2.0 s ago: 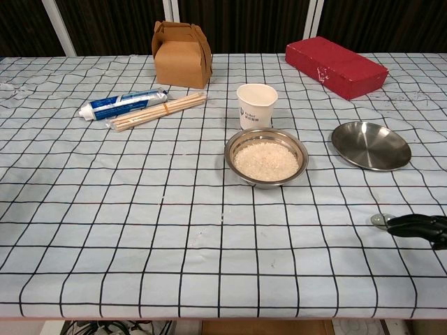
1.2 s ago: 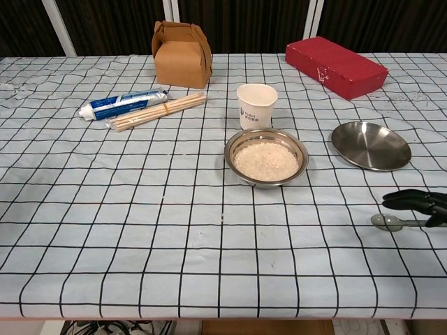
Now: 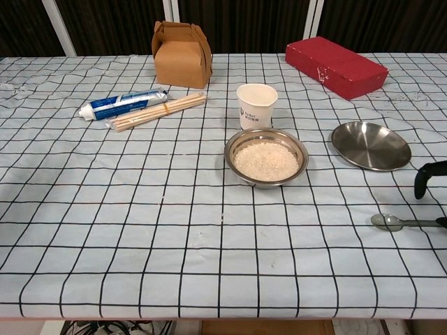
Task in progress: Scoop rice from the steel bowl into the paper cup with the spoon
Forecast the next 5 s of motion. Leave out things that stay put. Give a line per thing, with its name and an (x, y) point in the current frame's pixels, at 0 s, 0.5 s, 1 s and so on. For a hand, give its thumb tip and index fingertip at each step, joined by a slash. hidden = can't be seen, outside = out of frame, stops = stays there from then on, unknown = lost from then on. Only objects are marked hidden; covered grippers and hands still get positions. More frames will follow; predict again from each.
translucent gray plastic spoon: (409, 223) (409, 223) (409, 223) (409, 223) (409, 223) (411, 223) (414, 227) (412, 217) (391, 170) (328, 125) (291, 104)
right robot hand: (438, 221)/(418, 196) (441, 225)/(431, 207) (441, 227)/(433, 212) (445, 227)/(439, 214) (446, 229)/(442, 219) (446, 228)/(442, 219) (446, 230)/(444, 222) (445, 221)/(442, 211) (425, 173)/(421, 163) (364, 122)/(359, 112) (326, 92)/(320, 83)

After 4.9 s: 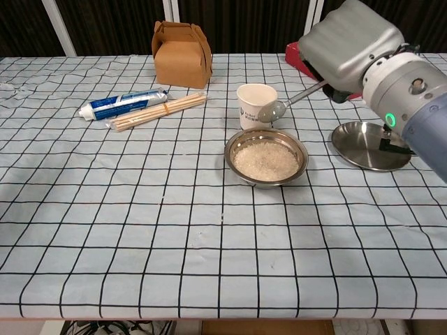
translucent gray plastic spoon: (291, 101) (298, 121) (292, 121) (290, 135) (287, 149) (285, 159) (286, 160) (287, 160) (286, 158) (284, 154) (285, 153)
right robot hand: (326, 90)/(321, 81) (322, 108)/(315, 99) (314, 110)/(307, 101) (309, 126)/(302, 117) (309, 141)/(302, 133) (312, 151)/(305, 142) (317, 152)/(311, 143) (317, 153)/(313, 144) (315, 151)/(312, 142) (314, 149)/(312, 140) (317, 150)/(316, 141)

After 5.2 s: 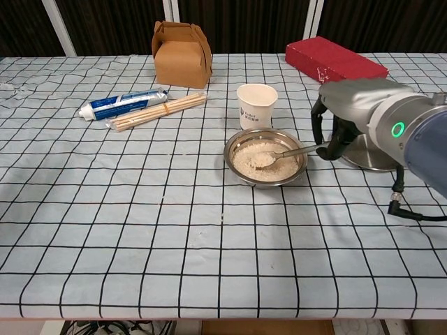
translucent gray plastic spoon: (286, 154) (286, 149) (294, 151) (287, 131) (277, 82) (287, 77) (288, 87) (284, 82) (285, 80) (280, 81) (280, 80)
right robot hand: (319, 151)/(319, 143) (321, 148)/(321, 141) (329, 151)/(330, 144) (323, 131)/(323, 124) (314, 82)/(315, 75) (321, 77)/(323, 71) (321, 84)/(320, 76) (316, 74)/(313, 65) (313, 67)/(306, 59) (298, 69)/(292, 61) (299, 68)/(292, 61)

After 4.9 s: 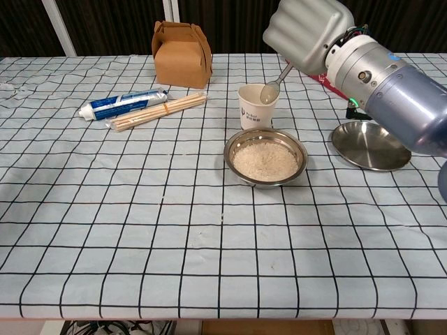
translucent gray plastic spoon: (281, 80) (279, 82) (275, 80) (283, 79) (325, 70) (382, 104) (398, 131) (400, 139) (398, 146) (393, 156) (393, 156)
right robot hand: (299, 68)/(293, 60) (298, 71)/(291, 64) (293, 69)/(287, 61) (305, 68)/(299, 59) (358, 61)/(352, 49) (416, 100)/(412, 88) (428, 131)/(425, 120) (430, 138)/(427, 129) (428, 141)/(423, 133) (434, 141)/(420, 117) (444, 90)/(427, 75)

